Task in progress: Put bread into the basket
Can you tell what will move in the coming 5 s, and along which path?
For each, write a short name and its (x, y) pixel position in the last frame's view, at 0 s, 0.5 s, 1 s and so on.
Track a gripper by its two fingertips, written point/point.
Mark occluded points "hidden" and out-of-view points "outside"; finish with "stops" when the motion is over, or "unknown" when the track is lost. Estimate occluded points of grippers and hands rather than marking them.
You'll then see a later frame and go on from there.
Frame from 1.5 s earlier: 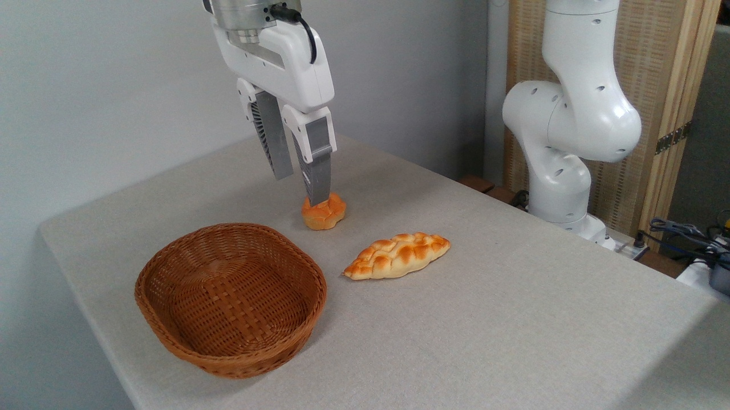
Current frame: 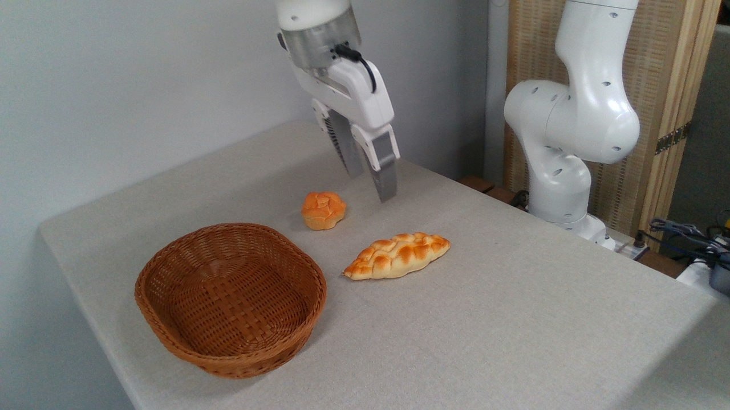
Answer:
long braided bread loaf: (397, 256) (397, 256) (397, 256) (388, 251) (367, 238) (345, 224) (298, 226) (236, 264) (243, 284) (244, 310) (244, 310)
white gripper with grey fingers: (355, 177)/(388, 199) (378, 214)/(403, 240) (390, 241)/(408, 266) (381, 242)/(396, 265) (360, 229)/(375, 249) (339, 215)/(353, 234) (294, 218)/(308, 236) (235, 254)/(252, 273) (242, 273)/(258, 294) (240, 278)/(263, 303) (235, 247)/(268, 271)

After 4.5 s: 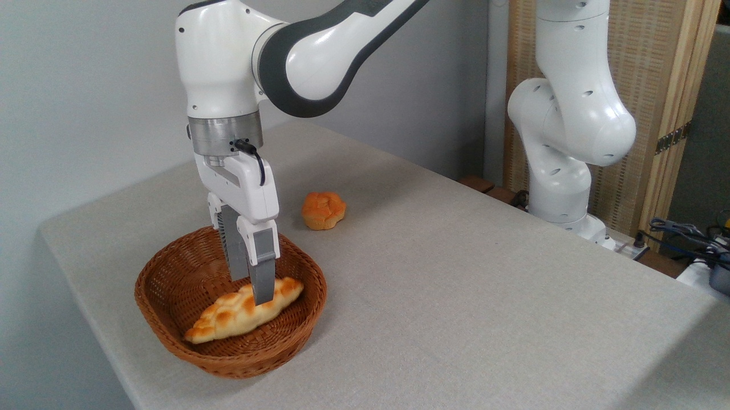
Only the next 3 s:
white gripper with grey fingers: (240, 278)/(263, 303) (235, 247)/(268, 271) (249, 225)/(286, 248) (264, 202)/(304, 226) (276, 185)/(319, 208) (280, 189)/(323, 211) (281, 191)/(326, 213)

